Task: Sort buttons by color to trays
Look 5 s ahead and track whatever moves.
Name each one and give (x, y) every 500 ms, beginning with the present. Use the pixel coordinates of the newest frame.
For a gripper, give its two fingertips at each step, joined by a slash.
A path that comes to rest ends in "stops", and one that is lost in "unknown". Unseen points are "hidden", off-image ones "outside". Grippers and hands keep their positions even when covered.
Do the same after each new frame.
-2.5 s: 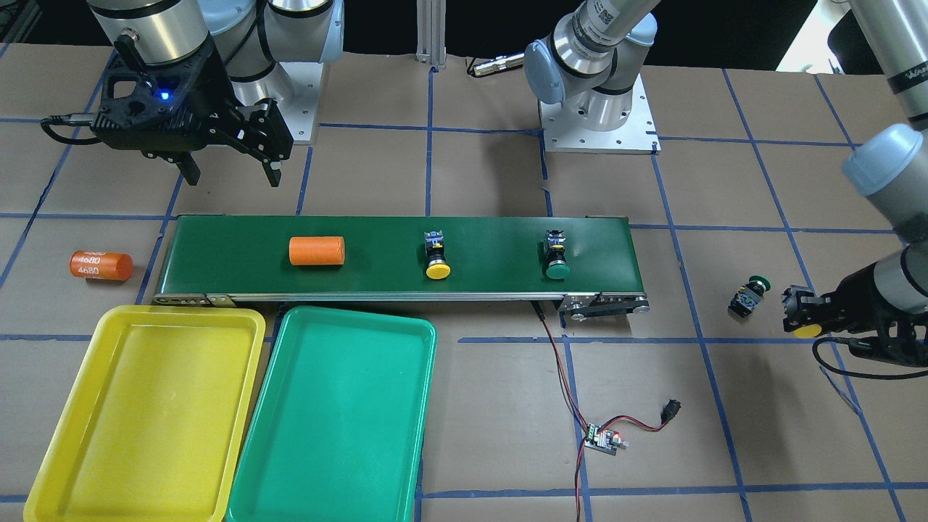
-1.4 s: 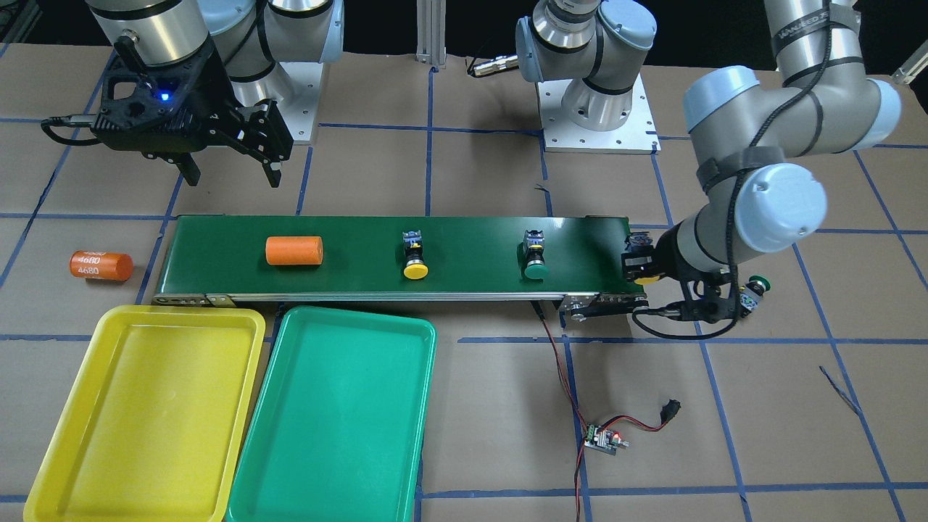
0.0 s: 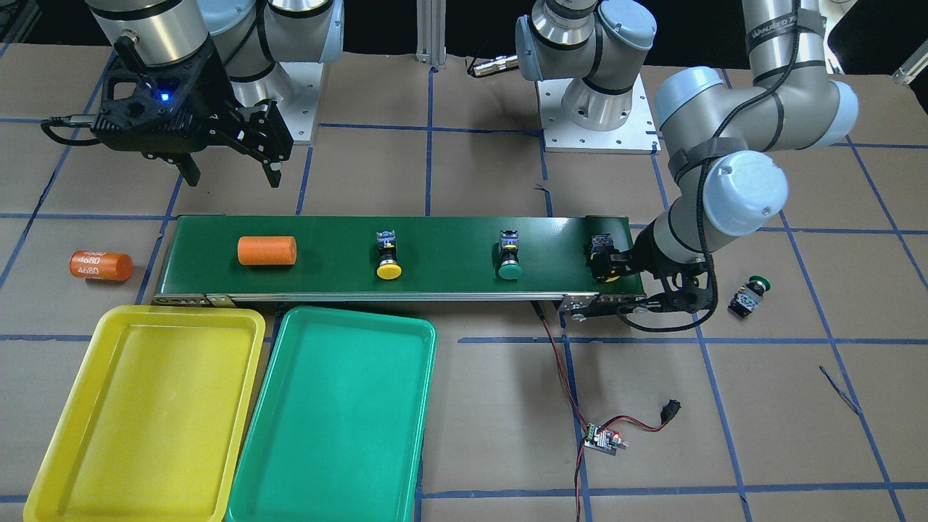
plain orange cylinder: (267, 251) (256, 251) (247, 251) (237, 251) (226, 250) (217, 249) (210, 249) (200, 249) (189, 249) (178, 251) (166, 254)
yellow push button: (387, 255) (378, 255) (368, 255) (359, 255) (348, 255) (340, 255) (333, 255) (326, 256) (318, 256) (279, 286) (214, 339)
green push button: (509, 255) (499, 255) (491, 255) (482, 255) (471, 255) (462, 255) (455, 255) (445, 255) (435, 255) (425, 255) (415, 255)
yellow push button: (605, 258) (594, 258) (585, 258) (578, 258) (567, 258) (559, 258) (552, 258) (542, 258) (532, 258) (522, 258) (512, 258)
robot's left gripper: (651, 274)/(601, 278) (752, 290)/(694, 287) (777, 302)/(725, 288) (754, 304)/(707, 287) (758, 317)/(711, 296) (762, 322)/(715, 299) (759, 323)/(721, 304) (759, 320)/(747, 314) (758, 314)/(758, 314) (773, 308)/(746, 294) (767, 302)/(724, 278)
robot's right gripper: (274, 182)/(200, 181) (273, 182)/(199, 181) (273, 183)/(200, 181) (273, 183)/(200, 181) (274, 183)/(201, 181) (302, 201)/(236, 200) (348, 220)/(293, 221) (348, 238)/(295, 239) (333, 246)/(304, 246) (318, 260)/(298, 260) (243, 324)/(221, 323)

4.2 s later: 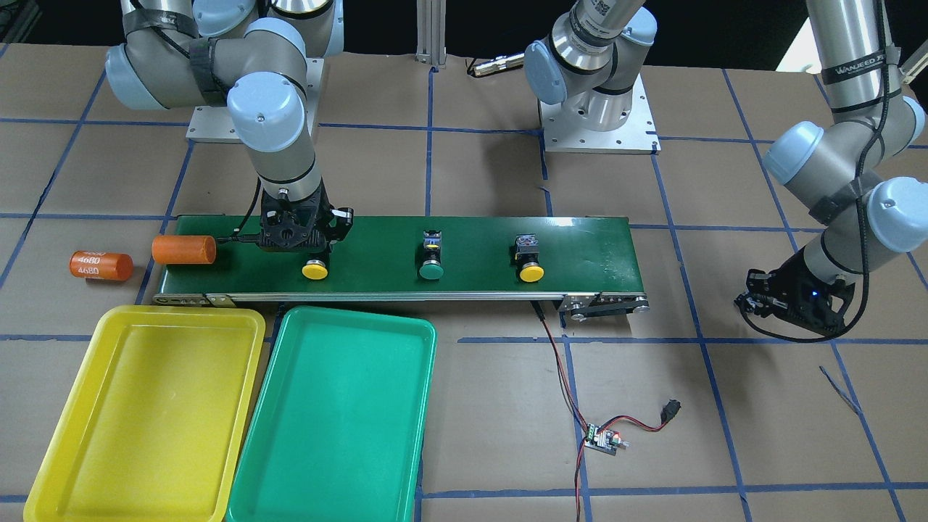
plain orange cylinder: (184, 249) (173, 252) (160, 256) (132, 269) (110, 279) (112, 274) stops
orange cylinder with white print: (102, 265) (102, 265) (101, 264) (101, 247) (100, 232) stops
yellow push button: (315, 257) (250, 310) (188, 360) (149, 376) (117, 390) stops
green push button: (431, 255) (421, 255) (411, 255) (401, 255) (391, 255) (380, 255) (370, 255) (360, 257) (353, 258) (346, 260) (344, 312)
yellow push button: (528, 258) (518, 258) (508, 258) (498, 258) (489, 258) (479, 258) (468, 258) (459, 258) (449, 258) (438, 258) (427, 258)
green push button: (753, 297) (754, 296) (756, 296) (765, 298) (772, 301) (726, 297) (676, 293) (641, 270) (631, 266) (623, 264) (611, 263)
robot's left gripper: (760, 311)/(755, 309) (774, 305)/(738, 285) (764, 303)/(722, 279) (757, 305)/(736, 294) (774, 311)/(751, 302) (741, 319)/(716, 317) (679, 293)/(655, 295) (642, 267)/(621, 272) (636, 262)/(615, 267) (633, 262)/(607, 269) (661, 265)/(613, 278)
robot's right gripper: (327, 248)/(308, 248) (293, 284)/(272, 283) (194, 351)/(172, 350) (132, 376)/(110, 376) (138, 376)/(85, 376) (199, 323)/(135, 328) (318, 259)/(259, 260) (369, 236)/(314, 236) (370, 242)/(323, 242) (357, 250)/(338, 250) (355, 297)/(334, 297)

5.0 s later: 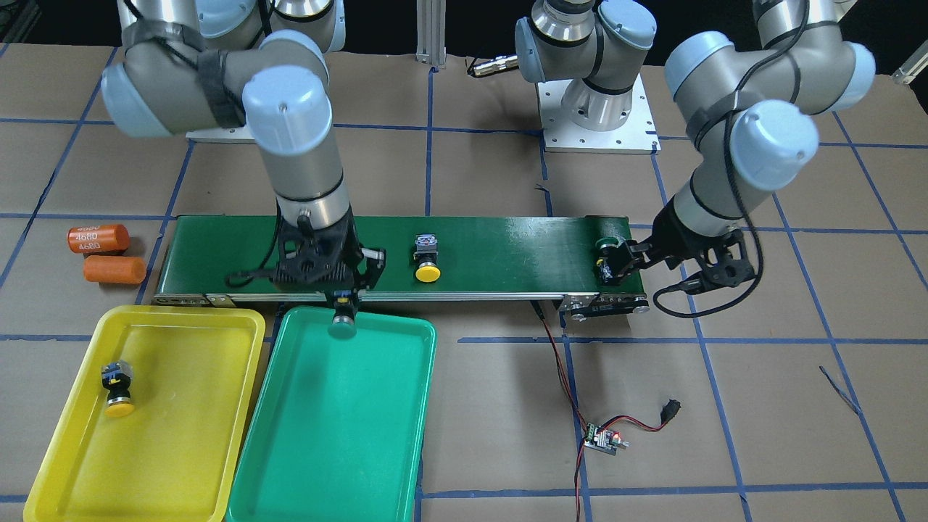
green push button: (344, 316) (352, 343) (360, 369) (365, 389) stops
yellow push button: (426, 258) (416, 259) (406, 259) (396, 261) (384, 268) (373, 274) (297, 314) (213, 357) (163, 386) (171, 389) (175, 391)
green push button: (610, 262) (600, 262) (590, 262) (580, 262) (569, 262) (559, 262) (548, 262) (538, 262) (528, 262) (519, 262) (508, 262)
robot's left gripper: (666, 267)/(617, 279) (720, 252)/(655, 263) (679, 224)/(608, 229) (668, 222)/(598, 226) (673, 224)/(603, 228) (675, 225)/(605, 230) stops
robot's right gripper: (356, 305)/(334, 305) (359, 356)/(325, 356) (377, 330)/(314, 330) (400, 270)/(344, 272) (405, 258)/(356, 261) (386, 272)/(362, 273) (301, 321)/(273, 319) (190, 375)/(161, 375) (177, 383)/(149, 384) (189, 363)/(127, 366) (254, 293)/(192, 298)

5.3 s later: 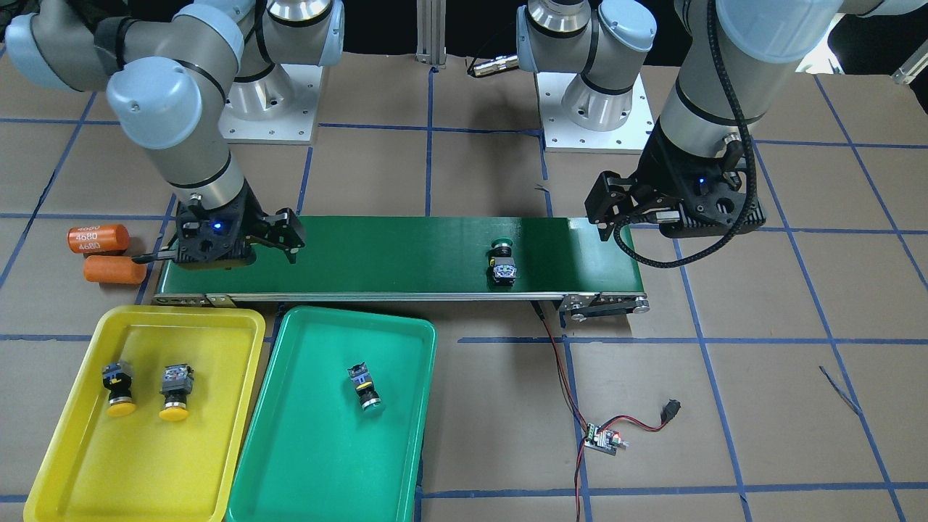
green push button: (502, 262) (492, 262) (483, 262) (474, 262) (466, 262) (457, 262) (444, 262) (434, 262) (424, 262) (413, 262) (403, 262)
robot's right gripper: (291, 259)/(232, 264) (290, 242)/(229, 248) (273, 213)/(205, 219) (274, 206)/(205, 213) (276, 211)/(208, 218) (277, 229)/(210, 235) (276, 237)/(212, 242) (298, 228)/(235, 233) (360, 214)/(300, 217) (390, 224)/(334, 228) (403, 232)/(350, 236)

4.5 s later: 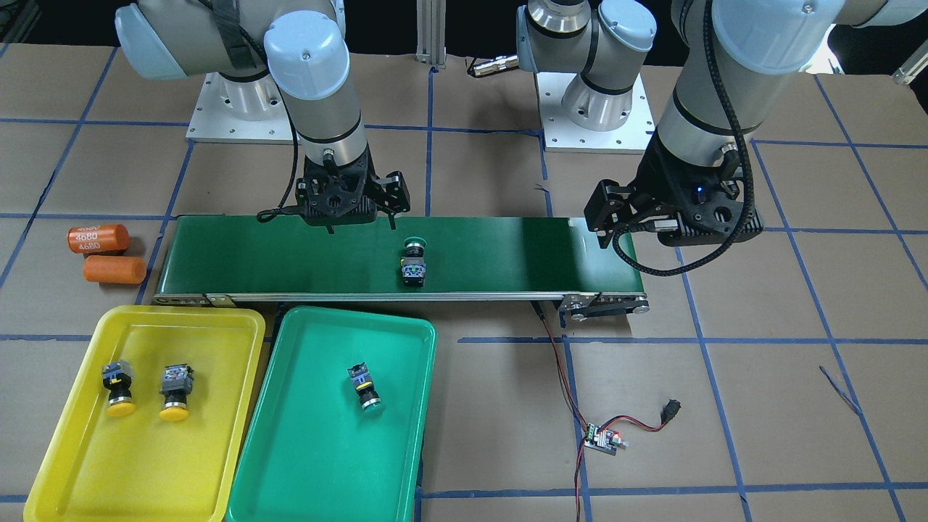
green push button: (413, 262) (403, 262) (393, 262) (378, 266) (361, 271) (316, 315) (268, 363) (290, 394) (304, 413) stops
robot's right gripper: (390, 224)/(334, 228) (403, 232)/(350, 236) (405, 239)/(353, 243) (403, 256)/(355, 259) (372, 269)/(349, 270) (330, 298)/(304, 300) (284, 351)/(257, 354) (298, 393)/(266, 397) (294, 334)/(226, 341) (276, 198)/(200, 204) (277, 172)/(203, 177)

